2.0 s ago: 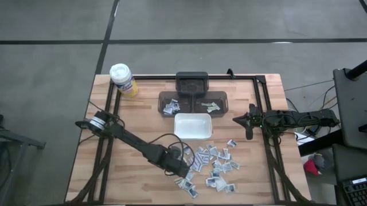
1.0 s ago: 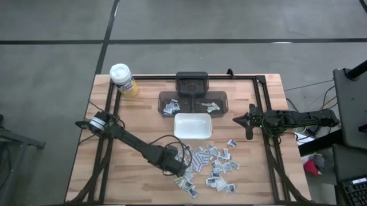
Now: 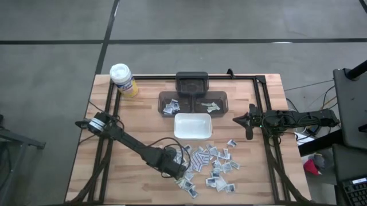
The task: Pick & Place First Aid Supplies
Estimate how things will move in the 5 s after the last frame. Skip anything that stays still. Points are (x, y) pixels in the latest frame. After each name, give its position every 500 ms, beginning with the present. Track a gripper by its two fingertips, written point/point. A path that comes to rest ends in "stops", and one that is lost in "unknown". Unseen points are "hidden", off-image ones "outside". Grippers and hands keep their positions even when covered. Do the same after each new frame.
robot's left gripper: (170, 167)/(174, 169) (169, 166)/(174, 168) (170, 166)/(174, 168) (170, 167)/(175, 169) (170, 168)/(174, 170) (170, 168)/(172, 169) (173, 167)/(174, 167) (176, 167)/(176, 167) (174, 163)/(174, 163) (181, 138)/(181, 138) (183, 105)/(183, 105)

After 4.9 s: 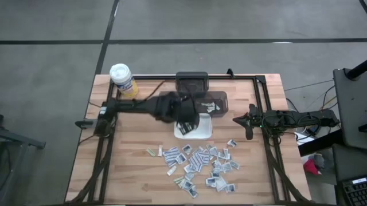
small square wipe packet: (179, 125) (176, 111) (174, 104) (174, 106) (174, 106) (174, 106) (175, 105) hidden (175, 105) stops
robot's left gripper: (183, 111)/(183, 111) (182, 91)/(182, 91) (178, 99)/(178, 99) (175, 102)/(175, 102) (176, 102)/(176, 102) (175, 103)/(175, 103) (173, 97)/(175, 101) (170, 110)/(172, 114) (173, 136)/(175, 141) (185, 155)/(188, 160) (181, 150)/(183, 155)

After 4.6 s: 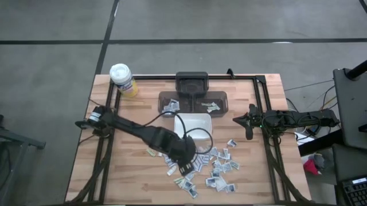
robot's left gripper: (186, 157)/(189, 162) (181, 150)/(183, 155) (182, 153)/(183, 159) (182, 150)/(183, 155) (181, 150)/(182, 155) (181, 150)/(182, 155) (182, 152)/(182, 154) (183, 154)/(183, 154) (183, 157)/(183, 157) (186, 159)/(186, 159) (185, 159)/(185, 159)

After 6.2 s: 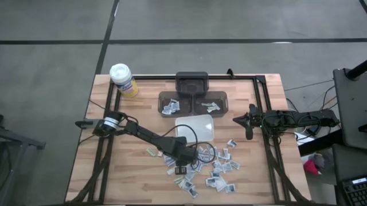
robot's left gripper: (184, 156)/(184, 161) (184, 157)/(184, 159) (186, 157)/(186, 157) (188, 138)/(188, 138) (183, 103)/(183, 103) (178, 94)/(178, 94) (173, 98)/(173, 98) (177, 97)/(177, 97) (177, 100)/(177, 100) (177, 97)/(181, 99) (181, 107)/(185, 110)

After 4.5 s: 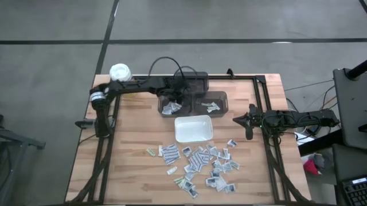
robot's left gripper: (177, 97)/(181, 99) (181, 107)/(185, 110) (182, 131)/(185, 135) (182, 146)/(185, 149) (173, 144)/(175, 146) (158, 135)/(160, 138) (150, 130)/(150, 133) (146, 127)/(146, 131) stops
robot's right gripper: (233, 120)/(233, 120) (233, 120)/(233, 120) (233, 124)/(233, 124) (234, 131)/(234, 130) (234, 130)/(234, 130) (230, 131)/(230, 131) (231, 136)/(231, 136) (234, 139)/(234, 139) (235, 143)/(235, 143) (233, 142)/(236, 141) (235, 142)/(238, 140)

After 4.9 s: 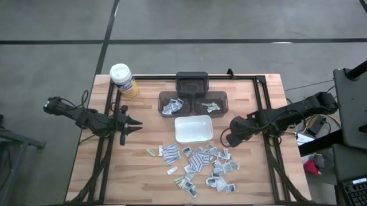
robot's left gripper: (144, 126)/(144, 129) (144, 125)/(144, 129) (144, 134)/(143, 137) (141, 134)/(141, 138) (141, 134)/(140, 138) (141, 135)/(140, 138) (141, 135)/(140, 138) (141, 135)/(140, 138) (141, 135)/(140, 138) (142, 132)/(141, 135) (142, 130)/(142, 133)
robot's right gripper: (234, 142)/(237, 140) (235, 142)/(239, 140) (233, 143)/(236, 141) (233, 144)/(237, 142) (238, 142)/(238, 142) (236, 144)/(236, 144) (211, 134)/(211, 134) (196, 117)/(196, 117) (186, 106)/(186, 106) (187, 104)/(187, 104) (188, 104)/(188, 104)

